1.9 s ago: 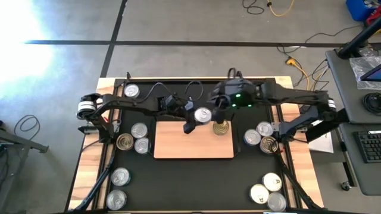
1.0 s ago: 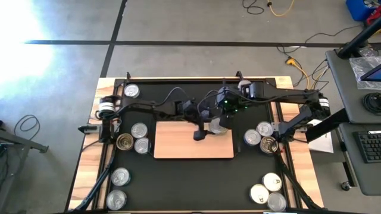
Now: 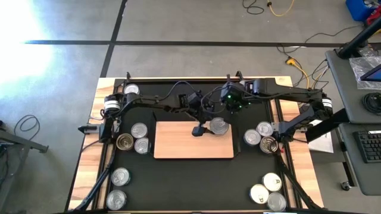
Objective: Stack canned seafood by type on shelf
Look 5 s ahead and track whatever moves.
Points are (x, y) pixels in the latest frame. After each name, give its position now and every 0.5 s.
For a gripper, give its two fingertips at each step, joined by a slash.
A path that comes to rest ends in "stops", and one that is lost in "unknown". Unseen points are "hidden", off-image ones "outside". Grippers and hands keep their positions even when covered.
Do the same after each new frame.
silver-lidded seafood can: (219, 126) (219, 125) (220, 124) (220, 124) (219, 125) (219, 125) (218, 124) (218, 121) (220, 118) (220, 121) (219, 122)
left gripper: (216, 134)/(221, 119) (215, 134)/(221, 119) (217, 131)/(223, 118) (217, 131)/(223, 118) (217, 133)/(222, 118) (217, 132)/(222, 118) (217, 132)/(222, 117) (217, 130)/(221, 115) (220, 127)/(223, 112) (222, 129)/(223, 114) (221, 131)/(222, 115)
right gripper: (217, 121)/(228, 117) (216, 121)/(227, 117) (213, 124)/(227, 121) (211, 126)/(227, 123) (211, 127)/(228, 124) stops

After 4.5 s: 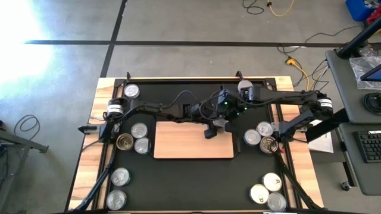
left gripper: (222, 129)/(223, 114) (221, 131)/(222, 115) (220, 133)/(222, 117) (220, 134)/(221, 118) (217, 136)/(218, 115) (210, 134)/(212, 114) (187, 128)/(188, 110) (181, 124)/(183, 107) (180, 122)/(182, 105) (182, 121)/(186, 116) (189, 127)/(189, 125)
right gripper: (213, 128)/(229, 123) (213, 129)/(226, 121) (214, 131)/(224, 119) (214, 132)/(222, 117) (214, 132)/(222, 117) (214, 132)/(222, 117) (214, 132)/(222, 117) (213, 130)/(221, 116) (212, 125)/(220, 113) (226, 125)/(221, 110) (223, 134)/(217, 115)

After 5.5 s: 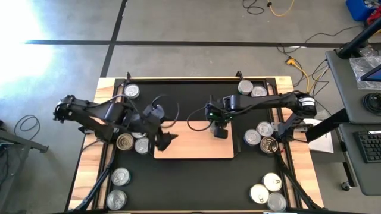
gold pull-tab can: (259, 194) (259, 194) (259, 194) (259, 194) (259, 194) (259, 194) (259, 194) (259, 193) (257, 192) hidden (227, 186)
left gripper: (178, 136)/(179, 135) (170, 141)/(170, 139) (168, 140)/(168, 138) (169, 137)/(173, 132) (175, 138)/(177, 124) (179, 141)/(179, 121) (179, 144)/(178, 122) (178, 149)/(178, 127) (166, 150)/(166, 128) (159, 158)/(159, 135) (160, 170)/(161, 148)
right gripper: (216, 131)/(211, 115) (218, 131)/(213, 115) (215, 127)/(211, 112) (233, 165)/(228, 151) (247, 195)/(243, 180) (257, 209)/(251, 196) (260, 208)/(252, 196) (260, 202)/(251, 187) (255, 200)/(249, 185) (238, 197)/(232, 182) (228, 195)/(225, 179)

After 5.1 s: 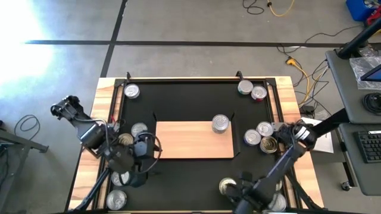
gold pull-tab can: (227, 186) (227, 186) (227, 186) (227, 186) (228, 187) (227, 187) (220, 185) (218, 184) (215, 186) (210, 188) (210, 188)
left gripper: (161, 173)/(163, 150) (155, 182)/(157, 160) (150, 190)/(151, 170) (152, 195)/(151, 174) (155, 199)/(154, 178) (162, 203)/(161, 182) (169, 203)/(171, 182) (177, 202)/(179, 181) (183, 202)/(184, 182) (186, 204)/(188, 186) (194, 201)/(197, 182)
right gripper: (227, 194)/(224, 178) (227, 194)/(224, 178) (227, 194)/(224, 178) (226, 195)/(225, 179) (226, 195)/(227, 179) (225, 195)/(227, 178) (219, 193)/(220, 176) (218, 193)/(216, 176) (216, 194)/(212, 177) (211, 196)/(207, 180) (209, 196)/(208, 180)

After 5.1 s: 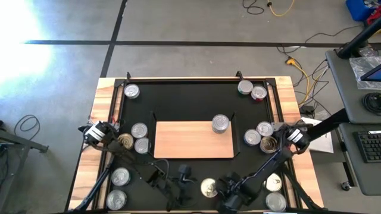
gold pull-tab can: (210, 188) (205, 185) (205, 184) (204, 185) (204, 186) (204, 186) (202, 186) (201, 186) (199, 187) (200, 189) (203, 181)
left gripper: (196, 200)/(198, 181) (199, 197)/(201, 177) (200, 197)/(201, 176) (198, 201)/(200, 180) (195, 200)/(197, 179) (197, 198)/(198, 178) (198, 197)/(200, 178) (198, 196)/(202, 179) (199, 195)/(204, 179) (200, 197)/(205, 182) (203, 189)/(208, 174)
right gripper: (209, 196)/(208, 180) (206, 193)/(204, 176) (205, 192)/(203, 176) (205, 194)/(202, 177) (204, 194)/(202, 178) (204, 194)/(202, 178) (203, 195)/(201, 178) (202, 195)/(199, 178) (201, 195)/(197, 178) (208, 196)/(203, 178) (218, 190)/(213, 171)

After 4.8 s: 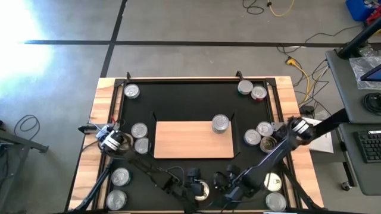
gold pull-tab can: (200, 190) (207, 167) (210, 147) (206, 146) (205, 146) (204, 146) (204, 146) (204, 146) (206, 144) (210, 144) (214, 143)
left gripper: (200, 198)/(205, 183) (207, 175)/(211, 160) (211, 155)/(215, 140) (207, 153)/(212, 139) (205, 154)/(210, 139) (204, 155)/(209, 137) (200, 154)/(206, 134) (191, 145)/(193, 128) (182, 129)/(178, 121) (181, 126)/(179, 122) (181, 124)/(180, 122)
right gripper: (214, 197)/(208, 178) (225, 180)/(220, 162) (217, 154)/(213, 136) (209, 151)/(206, 132) (208, 151)/(205, 132) (208, 152)/(205, 132) (207, 152)/(204, 133) (207, 152)/(203, 134) (207, 153)/(203, 136) (211, 152)/(207, 136) (215, 152)/(211, 136)

